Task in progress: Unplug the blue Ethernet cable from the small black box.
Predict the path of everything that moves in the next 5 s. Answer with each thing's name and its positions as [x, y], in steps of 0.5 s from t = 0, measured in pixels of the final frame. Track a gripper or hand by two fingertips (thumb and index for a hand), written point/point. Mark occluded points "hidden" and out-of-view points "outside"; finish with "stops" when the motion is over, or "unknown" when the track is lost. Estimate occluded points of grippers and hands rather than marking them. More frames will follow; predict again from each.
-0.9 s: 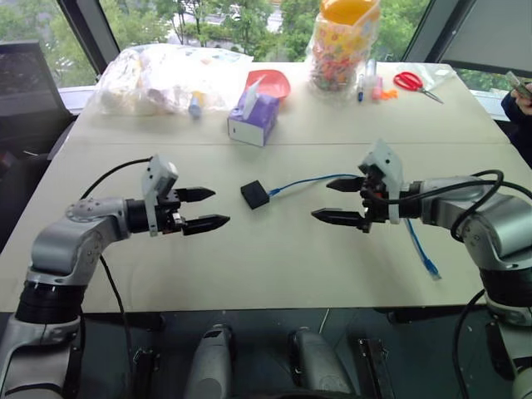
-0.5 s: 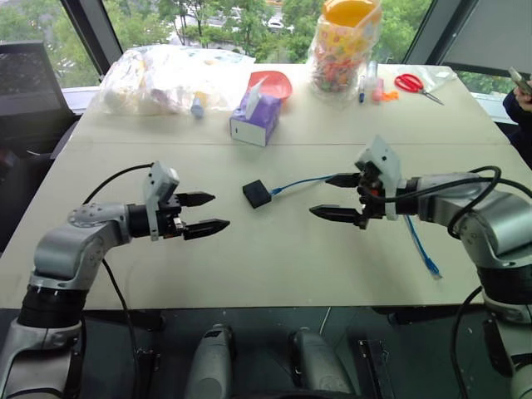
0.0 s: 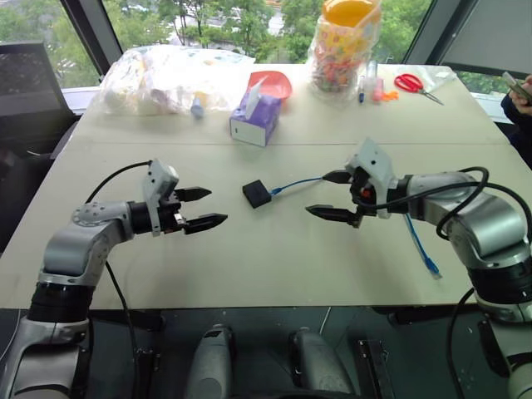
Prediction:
small black box: [255, 194] [255, 194] [255, 194] [246, 193] [262, 165] [251, 175] [241, 184] [241, 189] [240, 199] stops
blue Ethernet cable: [372, 198] [372, 198] [372, 198] [364, 204] [372, 195] [367, 201] [362, 208] [360, 208] [358, 213] stops
left gripper: [212, 192]/[229, 216] [214, 190]/[231, 214] [210, 194]/[229, 218] [207, 194]/[228, 217] [215, 184]/[234, 201] [229, 178]/[241, 194] [243, 172]/[248, 186] [244, 181]/[247, 189] [242, 192]/[244, 198] stops
right gripper: [321, 177]/[305, 209] [294, 167]/[283, 197] [278, 177]/[274, 205] [262, 196]/[260, 202] [277, 173]/[276, 176] [269, 178]/[269, 182] [262, 183]/[262, 189] [267, 176]/[267, 207] [268, 186]/[265, 218] [267, 194]/[262, 217] [264, 200]/[260, 213]
human hand: [523, 85]/[510, 94] [520, 87]/[508, 96] [529, 96]/[518, 106] [515, 97]/[505, 109] [521, 98]/[510, 109] [521, 99]/[510, 110] [521, 100]/[510, 111] [524, 102]/[514, 113] [524, 104]/[515, 114] stops

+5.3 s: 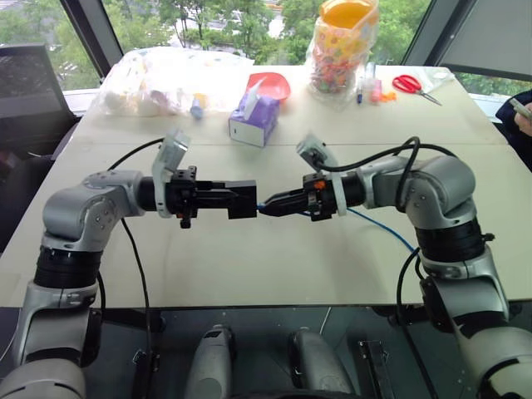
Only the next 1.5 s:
small black box: [242, 199] [247, 197] [254, 195] [260, 192]
blue Ethernet cable: [357, 216] [364, 212] [373, 207] [382, 201]
left gripper: [242, 193]/[244, 199] [247, 191]/[251, 197] [254, 189]/[258, 195] [261, 186]/[266, 194]
right gripper: [263, 204]/[258, 210] [272, 192]/[270, 198] [285, 177]/[284, 182] [297, 162]/[298, 166]

